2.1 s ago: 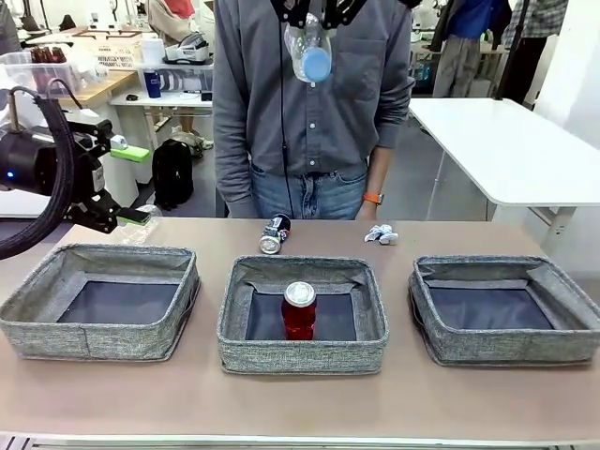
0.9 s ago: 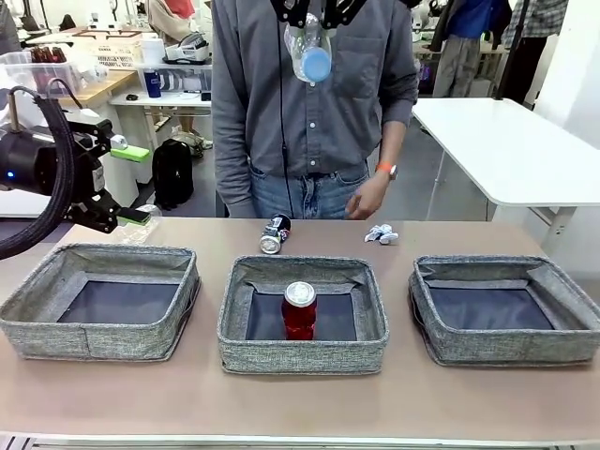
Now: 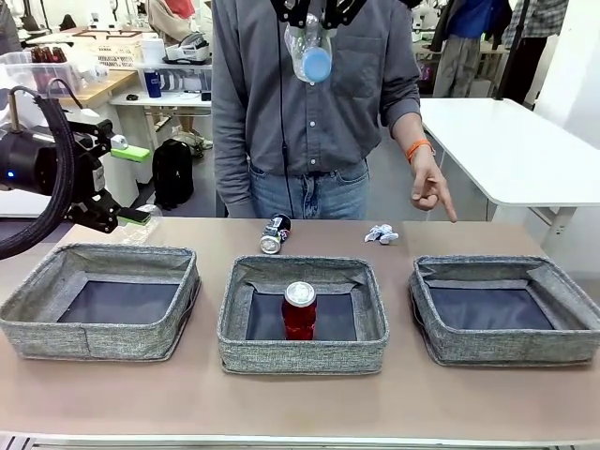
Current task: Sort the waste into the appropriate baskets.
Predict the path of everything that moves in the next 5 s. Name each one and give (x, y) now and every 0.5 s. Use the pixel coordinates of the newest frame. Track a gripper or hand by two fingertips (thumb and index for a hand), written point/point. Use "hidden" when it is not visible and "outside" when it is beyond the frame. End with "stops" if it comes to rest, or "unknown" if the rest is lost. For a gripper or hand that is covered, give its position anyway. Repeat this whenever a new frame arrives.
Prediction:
clear plastic bottle with blue cap: (308, 50) (349, 78) (389, 107) (464, 220) (490, 276) (493, 277) (459, 289) (456, 299) (478, 305) (500, 311) (500, 311)
hand on the right: (415, 198)/(455, 221) (415, 198)/(454, 223) (415, 198)/(453, 224) (416, 197)/(455, 224) (416, 197)/(454, 224) (415, 199)/(453, 225) (414, 199)/(453, 226) (397, 205)/(428, 229) (369, 217)/(387, 235) (341, 228)/(346, 241) (342, 229)/(347, 242)
robot's right gripper: (318, 56)/(303, 55) (319, 57)/(304, 56) (397, 112)/(384, 111) (474, 238)/(461, 237) (497, 276)/(484, 274) (518, 276)/(470, 266) (515, 273)/(471, 265) (514, 267)/(460, 253) (450, 243)/(416, 203) (406, 188)/(409, 127) (410, 194)/(407, 137)

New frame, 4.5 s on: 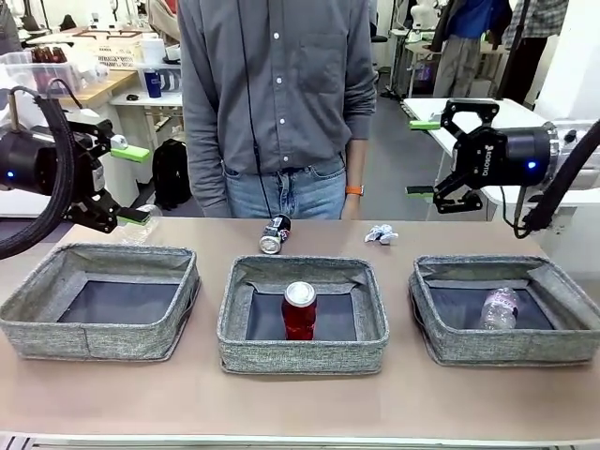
hand on the left: outside outside outside outside (213, 192)/(194, 205) (203, 194)/(175, 206) (199, 195)/(165, 206) stops
hand on the right: (341, 228)/(346, 241) (342, 229)/(347, 242) (343, 230)/(348, 243) (347, 231)/(352, 244) (348, 233)/(352, 246) (349, 234)/(354, 247) stops
robot's left gripper: (147, 161)/(148, 217) (147, 161)/(148, 217) (147, 161)/(148, 217) (147, 161)/(148, 217) (147, 161)/(148, 217) (147, 161)/(148, 217) (146, 171)/(143, 221) (130, 200)/(100, 207) (136, 161)/(96, 161) (140, 186)/(104, 185) (149, 202)/(120, 200)

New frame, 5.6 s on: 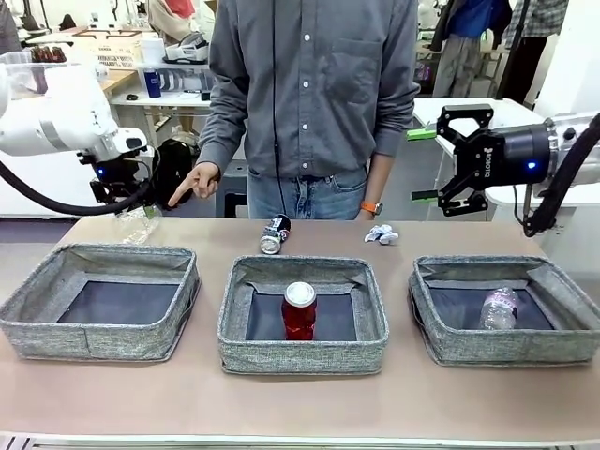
clear plastic cup: (137, 226) (137, 226) (135, 226) (133, 226) (126, 217) (104, 184) (81, 202) (85, 195) (149, 160) (228, 118) (287, 89)
hand on the left: (202, 196)/(170, 205) (202, 196)/(170, 205) (202, 196)/(170, 205) (202, 196)/(170, 205) (204, 195)/(178, 205) (212, 196)/(213, 203) outside outside outside outside outside
hand on the right: (353, 235)/(357, 248) (353, 235)/(357, 248) (353, 235)/(357, 248) (353, 235)/(357, 248) (352, 235)/(356, 248) (346, 234)/(350, 248) (335, 230)/(340, 243) (336, 227)/(341, 241) (347, 228)/(352, 241) (360, 229)/(365, 242) (367, 231)/(371, 244)
robot's left gripper: (150, 217)/(120, 215) (151, 229)/(122, 228) (145, 233)/(127, 231) (140, 232)/(129, 231) (136, 231)/(124, 230) (123, 175)/(109, 178) (98, 214)/(81, 218) (106, 197)/(90, 202) (161, 182)/(143, 192) (252, 125)/(228, 135) (310, 96)/(284, 106)

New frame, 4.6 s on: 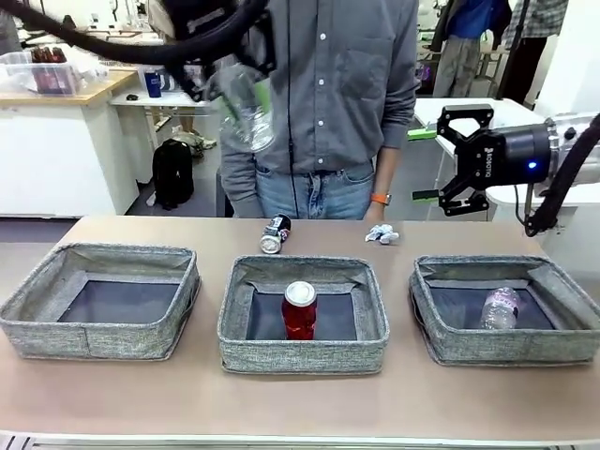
clear plastic cup: (244, 110) (298, 83) (310, 75) (309, 75) (309, 75) (309, 75) (309, 75) (312, 75) (334, 94) (427, 190) (464, 218)
hand on the right: (363, 229)/(367, 242) (367, 232)/(372, 245) (367, 231)/(372, 244) (351, 231)/(355, 244) (348, 218)/(354, 228) (380, 183)/(384, 200) (402, 204)/(430, 228) (406, 211)/(438, 237) (408, 213)/(440, 240) (414, 210)/(448, 235) (413, 207)/(449, 233)
robot's left gripper: (264, 116)/(240, 126) (319, 91)/(293, 101) (330, 84)/(304, 94) (329, 84)/(303, 94) (329, 84)/(303, 94) (329, 84)/(303, 94) (329, 84)/(303, 94) (329, 84)/(303, 94) (348, 88)/(322, 99) (441, 184)/(417, 193) (498, 231)/(475, 236)
robot's right gripper: (411, 194)/(407, 137) (411, 194)/(407, 137) (411, 194)/(407, 137) (411, 194)/(407, 137) (411, 194)/(407, 137) (411, 194)/(407, 137) (411, 194)/(407, 137) (411, 194)/(407, 137) (434, 206)/(430, 150) (593, 213)/(597, 155) outside

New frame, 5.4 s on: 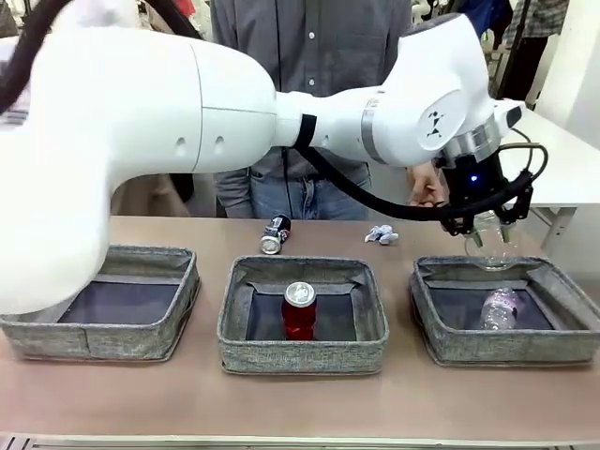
clear plastic cup: (493, 241) (472, 275) (459, 296) stops
hand on the right: (412, 204)/(449, 232) (411, 204)/(448, 231) (402, 206)/(434, 232) (381, 214)/(402, 234) (359, 221)/(369, 236) (346, 226)/(351, 239) (339, 228)/(344, 241) (344, 228)/(349, 241) (353, 231)/(358, 244) (355, 227)/(360, 239) (355, 207)/(357, 220)
robot's left gripper: (505, 237)/(483, 242) (520, 230)/(470, 240) (527, 228)/(470, 240) (527, 226)/(469, 237) (464, 181)/(407, 194) (319, 166)/(272, 195) (256, 140)/(228, 195) (249, 119)/(238, 184) stops
robot's right gripper: outside outside outside outside (572, 216)/(568, 160) (453, 190)/(443, 138) (398, 173)/(403, 113) (400, 164)/(407, 105) stops

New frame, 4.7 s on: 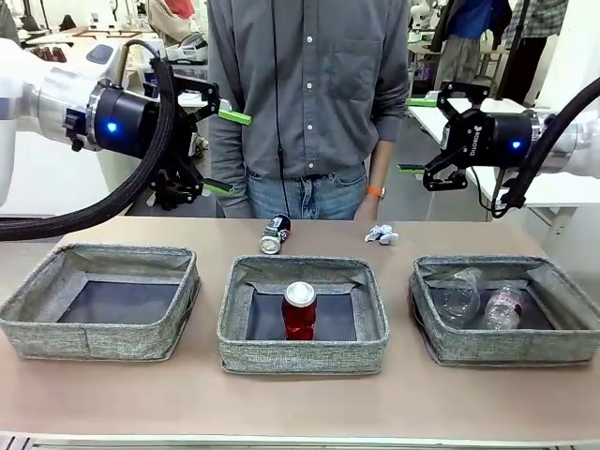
hand on the right: (353, 224)/(359, 235) (356, 196)/(356, 210) (353, 187)/(370, 209) (352, 182)/(378, 208) stops
robot's left gripper: (251, 124)/(235, 186) (251, 124)/(235, 186) (251, 124)/(235, 186) (251, 124)/(235, 186) (249, 124)/(234, 187) (162, 143)/(155, 201) (114, 172)/(107, 226) (107, 177)/(99, 230) stops
robot's right gripper: (399, 164)/(407, 104) (399, 164)/(407, 104) (399, 164)/(407, 104) (399, 164)/(407, 104) (399, 174)/(401, 117) (413, 196)/(386, 168) (413, 181)/(379, 183) (412, 195)/(379, 196) (416, 220)/(385, 220) (407, 229)/(378, 228) (402, 229)/(374, 227)

